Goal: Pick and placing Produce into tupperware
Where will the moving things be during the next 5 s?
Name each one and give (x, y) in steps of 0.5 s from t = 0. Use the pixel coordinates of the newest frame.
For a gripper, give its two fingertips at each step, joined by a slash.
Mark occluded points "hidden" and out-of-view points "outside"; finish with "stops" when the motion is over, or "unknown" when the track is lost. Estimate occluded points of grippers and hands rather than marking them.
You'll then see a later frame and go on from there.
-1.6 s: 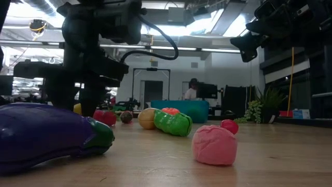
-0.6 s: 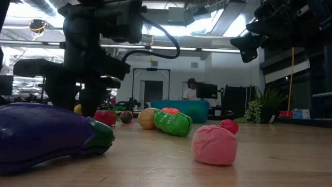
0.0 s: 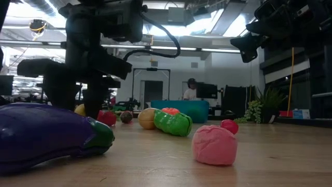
robot's left gripper: (88, 125)/(65, 128) (93, 87)/(75, 91) (96, 78)/(82, 84) (96, 79)/(80, 84) (91, 84)/(85, 86) (99, 84)/(76, 88) (97, 100)/(72, 104) (104, 102)/(79, 106) (99, 114)/(72, 116) (98, 121)/(74, 124) (98, 121)/(76, 124)

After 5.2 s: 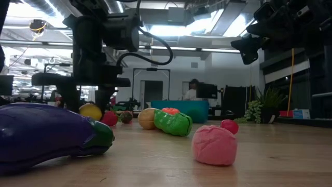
yellow toy lemon: (90, 113) (99, 110) (107, 76) (119, 55) (124, 47) (133, 51) (133, 59) (134, 59) (141, 57) (166, 63) (178, 73)
robot's left gripper: (98, 121)/(78, 124) (104, 117)/(87, 120) (111, 85)/(100, 86) (127, 62)/(124, 60) (134, 52)/(131, 48) (142, 56)/(141, 51) (140, 63)/(143, 61) (142, 64)/(143, 61) (146, 58)/(142, 53) (178, 62)/(173, 56) (185, 77)/(182, 72)

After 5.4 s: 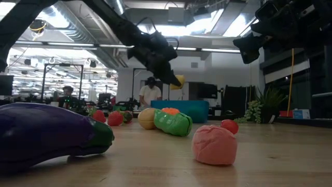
yellow toy lemon: (177, 82) (175, 85) (175, 91) (178, 97) (178, 99) hidden (176, 104) hidden hidden hidden hidden
robot's left gripper: (181, 87)/(180, 85) (179, 89)/(178, 88) (177, 98)/(176, 97) (182, 103)/(182, 101) (178, 105)/(177, 103) (178, 112)/(176, 110) (179, 110)/(178, 107) (184, 99)/(183, 95) (182, 89)/(180, 81) (193, 69)/(190, 59) (187, 54)/(182, 44)
robot's right gripper: (251, 28)/(233, 43) (251, 28)/(233, 43) (251, 28)/(233, 43) (251, 30)/(234, 45) (251, 31)/(234, 46) (251, 31)/(234, 45) (251, 31)/(234, 46) (251, 31)/(234, 46) (252, 34)/(235, 49) (259, 37)/(240, 52) (262, 34)/(241, 49)

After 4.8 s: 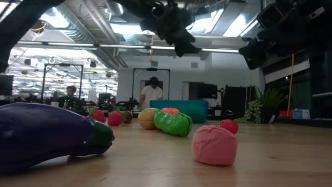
robot's left gripper: (198, 50)/(193, 40) (163, 44)/(158, 35) (126, 43)/(119, 33) (112, 47)/(104, 38) (103, 48)/(91, 39) (96, 57)/(83, 47) stops
robot's right gripper: (258, 36)/(239, 51) (261, 25)/(240, 41) (261, 19)/(240, 37) (248, 21)/(233, 41) (240, 13)/(226, 32) (230, 61)/(219, 73) (228, 95)/(220, 99) (230, 121)/(222, 121) (231, 138)/(224, 136) (227, 138)/(220, 136) (228, 138)/(222, 136)

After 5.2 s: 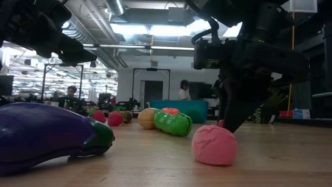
small glossy red fruit: (227, 127) (225, 109) (227, 69) (226, 59) (226, 49) (224, 44) (216, 54) (208, 65) (200, 75) (195, 81) hidden
robot's left gripper: (96, 58)/(82, 49) (96, 58)/(82, 49) (96, 58)/(82, 49) (96, 58)/(82, 49) (96, 58)/(83, 49) (96, 58)/(83, 49) (98, 59)/(87, 51) (103, 62)/(96, 57) stops
robot's right gripper: (227, 138)/(223, 137) (224, 113)/(220, 114) (222, 74)/(221, 75) (222, 61)/(221, 64) (219, 49)/(217, 52) (218, 38)/(216, 42) (215, 49)/(217, 51) (197, 76)/(199, 75) (193, 81)/(194, 81) (193, 88)/(194, 88) (195, 98)/(196, 99)

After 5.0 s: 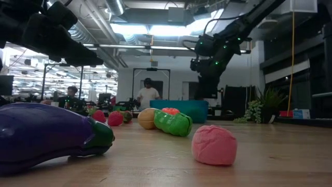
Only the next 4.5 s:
robot's left gripper: (103, 63)/(96, 58) (103, 63)/(96, 58) (103, 63)/(96, 58) (103, 63)/(96, 58) (103, 62)/(97, 57) (104, 61)/(98, 56) (104, 61)/(100, 57) (102, 64)/(98, 63) (106, 79)/(103, 79) (102, 95)/(98, 98)
robot's right gripper: (195, 98)/(196, 99) (194, 108)/(195, 108) (195, 108)/(197, 109) (195, 108)/(197, 109) (191, 96)/(194, 98) (186, 69)/(188, 71) (195, 65)/(195, 68) (198, 72)/(198, 75) (200, 75)/(199, 78) (200, 76)/(200, 79)

